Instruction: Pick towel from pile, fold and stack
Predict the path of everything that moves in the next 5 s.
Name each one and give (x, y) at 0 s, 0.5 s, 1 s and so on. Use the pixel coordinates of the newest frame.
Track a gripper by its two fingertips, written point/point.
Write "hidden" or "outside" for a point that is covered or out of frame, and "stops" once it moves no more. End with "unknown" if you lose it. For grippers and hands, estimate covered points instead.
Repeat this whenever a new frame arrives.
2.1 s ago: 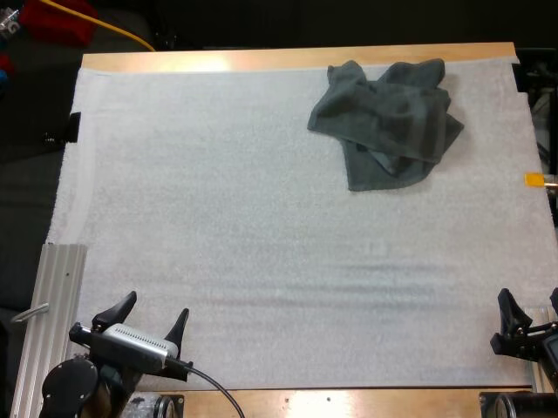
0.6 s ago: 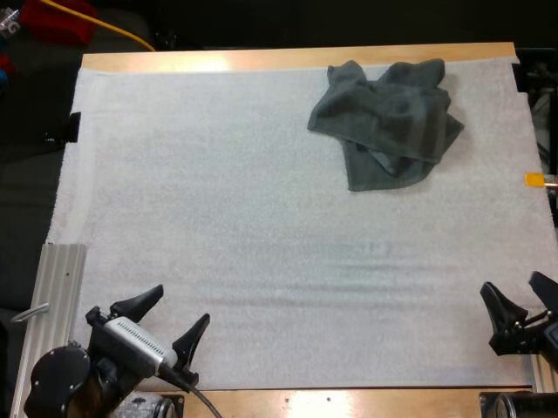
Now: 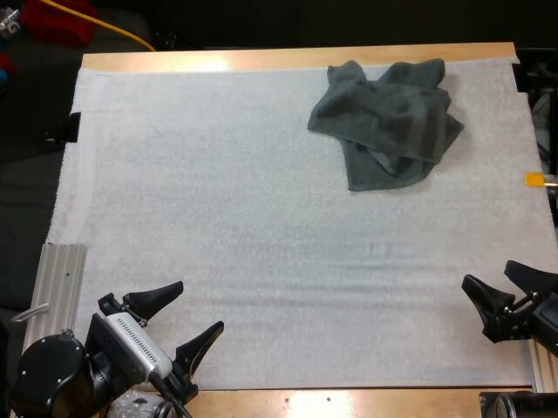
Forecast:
dark grey towel: (380, 113) (380, 113) (380, 113) (380, 113) (380, 113) (380, 113) (382, 111) (391, 101) (417, 88) (432, 125) (409, 187)
robot's left gripper: (182, 294)/(217, 326) (183, 281)/(219, 310) (205, 258)/(237, 278) (207, 254)/(238, 273) (209, 255)/(239, 275) (215, 260)/(243, 281) (219, 263)/(245, 285) (219, 263)/(245, 285) (219, 263)/(245, 285) (220, 265)/(246, 286) (195, 253)/(229, 266)
robot's right gripper: (467, 284)/(510, 260) (465, 232)/(508, 218) (454, 176)/(491, 174) (436, 120)/(472, 122) (397, 100)/(430, 111) (398, 118)/(424, 130) (407, 123)/(410, 125) (405, 95)/(406, 95) (425, 49)/(427, 49) (448, 95)/(449, 95) (417, 185)/(418, 184)

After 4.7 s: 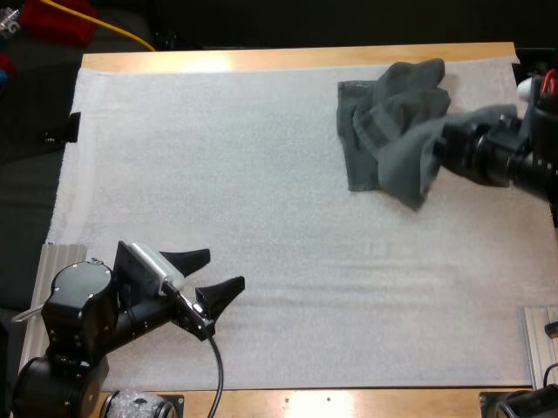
dark grey towel: (436, 152) (391, 211) (353, 240) (321, 248) (288, 256) stops
robot's left gripper: (211, 259)/(240, 277) (191, 259)/(226, 269) (191, 263)/(227, 273) (194, 267)/(229, 277) (196, 274)/(230, 284) (195, 283)/(230, 292) stops
robot's right gripper: (448, 131)/(450, 130) (398, 202)/(399, 201) (348, 234)/(349, 233) (266, 243)/(279, 231) (265, 260)/(295, 227) (315, 255)/(349, 219) (341, 211)/(380, 194) (324, 227)/(355, 221) (320, 228)/(346, 224) (310, 240)/(323, 238) (315, 203)/(316, 203)

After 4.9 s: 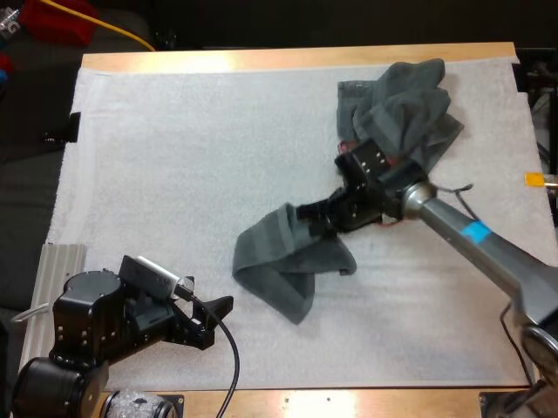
dark grey towel: (289, 258) (284, 259) (280, 260) (273, 261) (290, 263) (295, 261) (295, 253) (295, 243) stops
robot's right gripper: (317, 221)/(318, 221) (316, 136)/(316, 136) (304, 174)/(305, 173) (264, 216)/(265, 215) (300, 217)/(301, 216) (326, 209)/(327, 209) (283, 182)/(286, 181) (238, 190)/(266, 173) (301, 229)/(333, 208) (316, 254)/(349, 240) (312, 254)/(342, 235)

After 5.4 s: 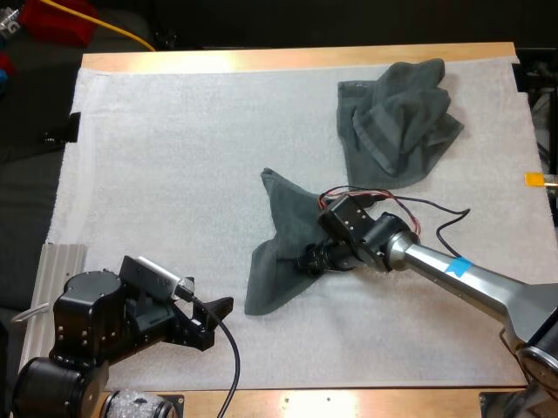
dark grey towel: (295, 244) (299, 241) (306, 234) (335, 231) (364, 227) (371, 231) (346, 246) (321, 261) (282, 251) (226, 226) (254, 239)
robot's right gripper: (314, 261)/(342, 245) (333, 258)/(333, 257) (340, 227)/(341, 226) (343, 221)/(344, 221) (372, 200)/(373, 200) (439, 163)/(440, 162) (349, 220)/(350, 219) (274, 239)/(275, 238) (250, 210)/(250, 210) (224, 186)/(225, 185) (325, 230)/(325, 229)

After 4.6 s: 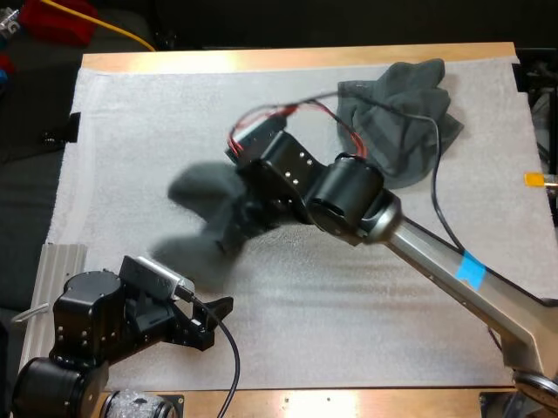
dark grey towel: (215, 221) (263, 243) (302, 260) stops
robot's left gripper: (195, 286)/(230, 296) (195, 286)/(230, 296) (195, 286)/(230, 296) (192, 284)/(227, 294) (190, 283)/(226, 289) (194, 280)/(231, 280) (202, 282)/(239, 278) (206, 286)/(242, 280) (212, 297)/(246, 290) (230, 293)/(232, 293) (229, 300)/(230, 300)
robot's right gripper: (243, 198)/(243, 197) (340, 228)/(341, 227) (373, 208)/(385, 198) (367, 214)/(397, 191) (351, 257)/(381, 236) (347, 285)/(378, 273) (338, 289)/(368, 288) (335, 287)/(363, 288) (334, 289)/(362, 289) (335, 287)/(362, 289) (331, 291)/(359, 296)

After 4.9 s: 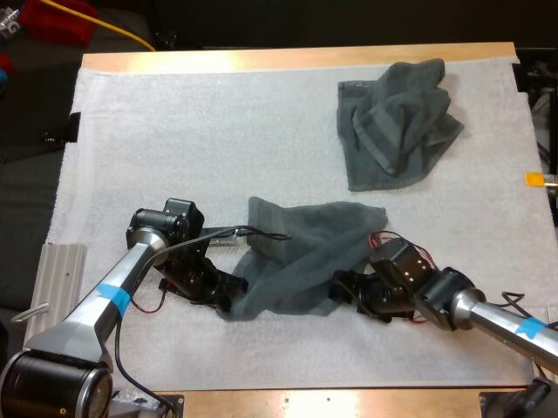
dark grey towel: (304, 260) (306, 263) (307, 265) (306, 273) (294, 304) (289, 332) (288, 316) (298, 288) (299, 277) (297, 268) (298, 257)
robot's left gripper: (229, 299)/(230, 299) (230, 300)/(230, 300) (226, 291)/(227, 290) (220, 295)/(220, 295) (206, 300)/(206, 300) (199, 313)/(199, 313) (203, 298)/(204, 298) (223, 259)/(224, 259) (242, 233)/(243, 233) (233, 208)/(234, 208) (224, 198)/(253, 192)
robot's right gripper: (334, 293)/(362, 297) (333, 288)/(343, 290) (357, 293)/(358, 293) (374, 280)/(374, 280) (374, 301)/(374, 300) (367, 346)/(368, 346) (361, 314)/(362, 314) (352, 252)/(353, 252) (350, 229)/(351, 229) (346, 209)/(348, 210) (325, 182)/(352, 189)

